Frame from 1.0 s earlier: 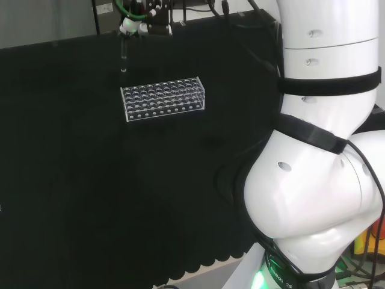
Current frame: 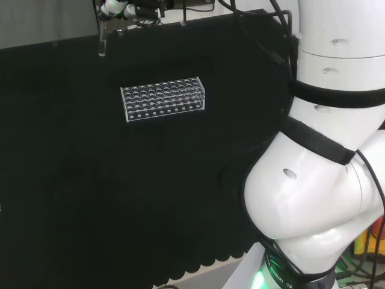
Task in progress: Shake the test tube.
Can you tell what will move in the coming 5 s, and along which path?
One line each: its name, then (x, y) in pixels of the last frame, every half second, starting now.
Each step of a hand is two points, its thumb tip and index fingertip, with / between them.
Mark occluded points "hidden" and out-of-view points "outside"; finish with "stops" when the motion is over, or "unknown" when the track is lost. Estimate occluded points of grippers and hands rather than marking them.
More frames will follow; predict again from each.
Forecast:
clear test tube: (103, 36) (139, 34) (176, 31) (212, 28) (194, 30) (142, 32) (131, 32) (169, 33) (202, 30) (200, 29) (160, 32)
robot hand: (103, 19)/(102, 14) (139, 16)/(139, 12) (175, 14)/(176, 10) (211, 11)/(214, 8) (192, 13)/(196, 9) (143, 13)/(144, 9) (133, 13)/(133, 9) (169, 15)/(170, 11) (200, 13)/(203, 9) (198, 12)/(202, 8) (159, 15)/(161, 10)

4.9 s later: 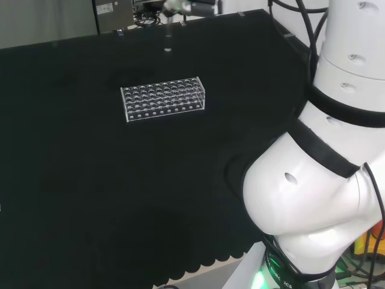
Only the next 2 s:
clear test tube: (169, 33) (122, 31) (151, 31) (179, 31) (208, 31)
robot hand: (168, 15)/(170, 11) (123, 13)/(124, 8) (150, 13)/(152, 9) (177, 13)/(180, 10) (205, 14)/(209, 10)

